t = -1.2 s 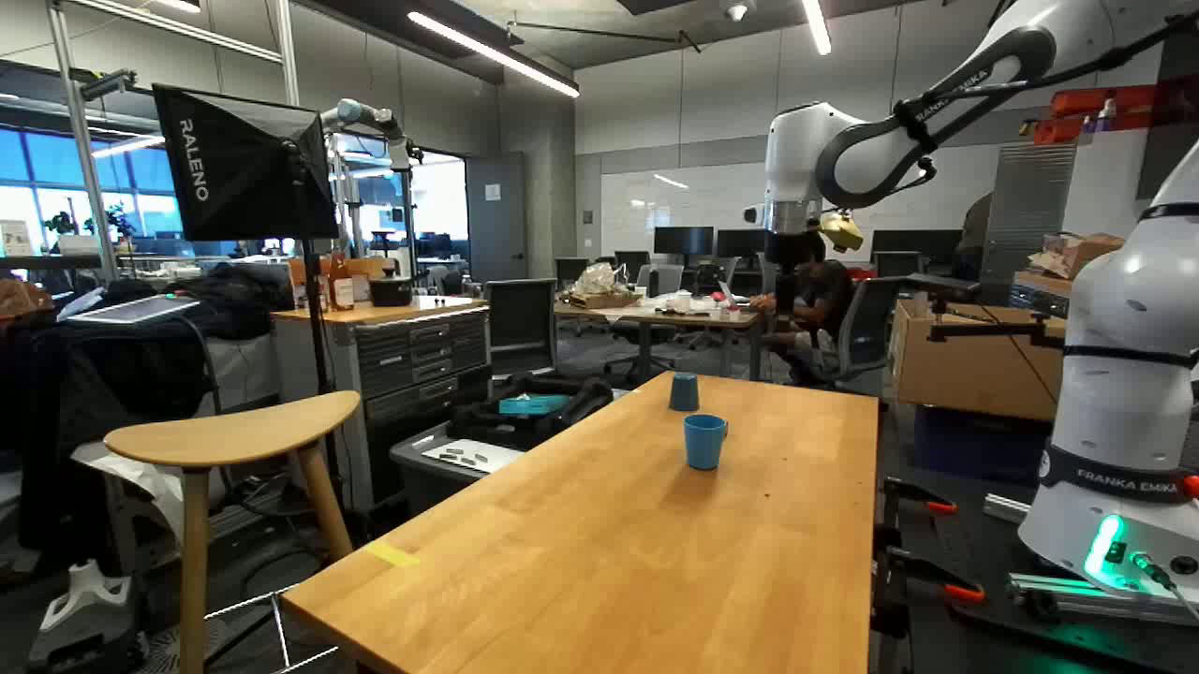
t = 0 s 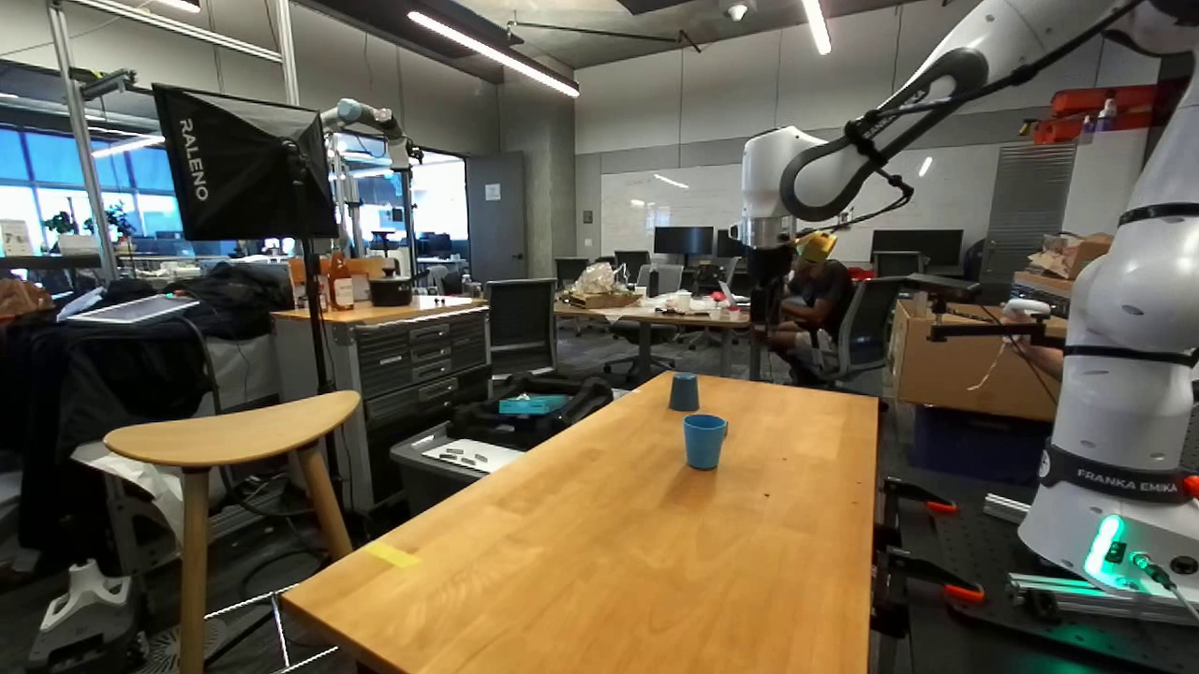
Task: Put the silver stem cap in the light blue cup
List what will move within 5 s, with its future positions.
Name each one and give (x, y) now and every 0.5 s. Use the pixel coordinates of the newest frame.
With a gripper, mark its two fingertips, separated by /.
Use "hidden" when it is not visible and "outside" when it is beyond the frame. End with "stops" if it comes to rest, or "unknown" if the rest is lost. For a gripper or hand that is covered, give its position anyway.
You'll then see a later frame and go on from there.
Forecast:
small silver stem cap: hidden hidden hidden hidden hidden (706, 412) (701, 403) (692, 387) (706, 407) (709, 417) (704, 419)
gripper: (772, 323)/(763, 340) (743, 364)/(718, 376) (718, 409)/(689, 419) (729, 424)/(697, 434) (726, 431)/(705, 437) (722, 431)/(710, 434) (698, 403)/(686, 405) (696, 387)/(685, 389) (719, 413)/(708, 415) stops

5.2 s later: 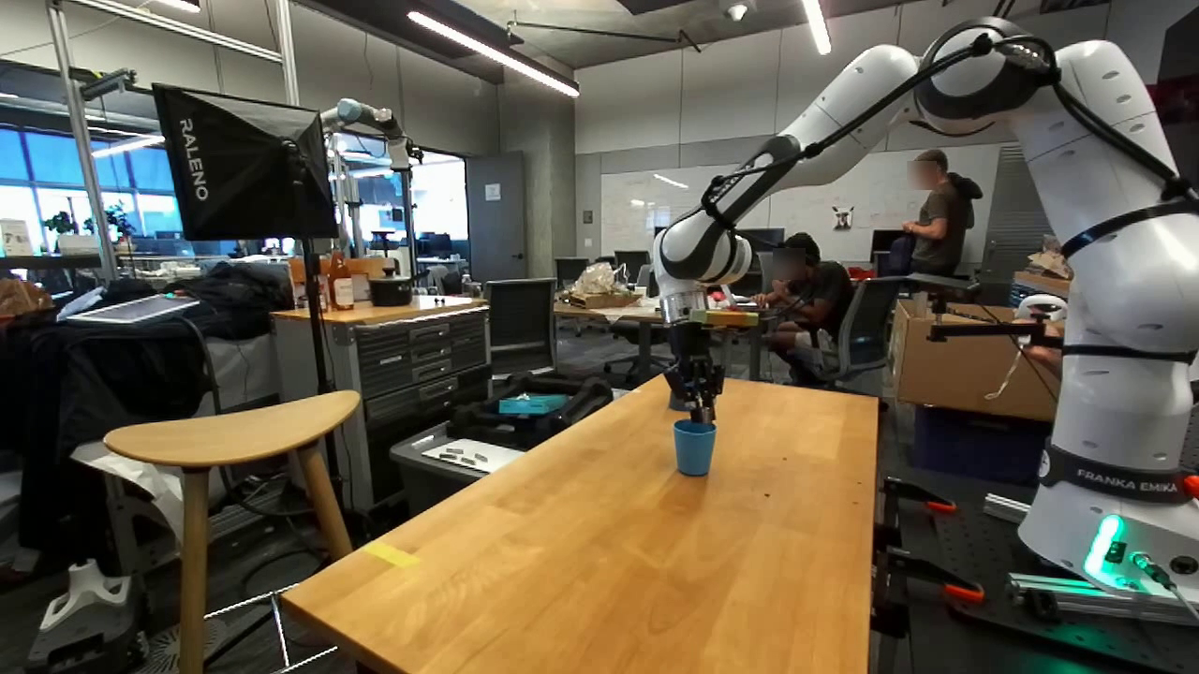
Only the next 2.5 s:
gripper: (711, 420)/(700, 422) (701, 417)/(689, 418) (704, 426)/(691, 428) (696, 425)/(692, 425) (682, 384)/(681, 384) (684, 336)/(676, 339)

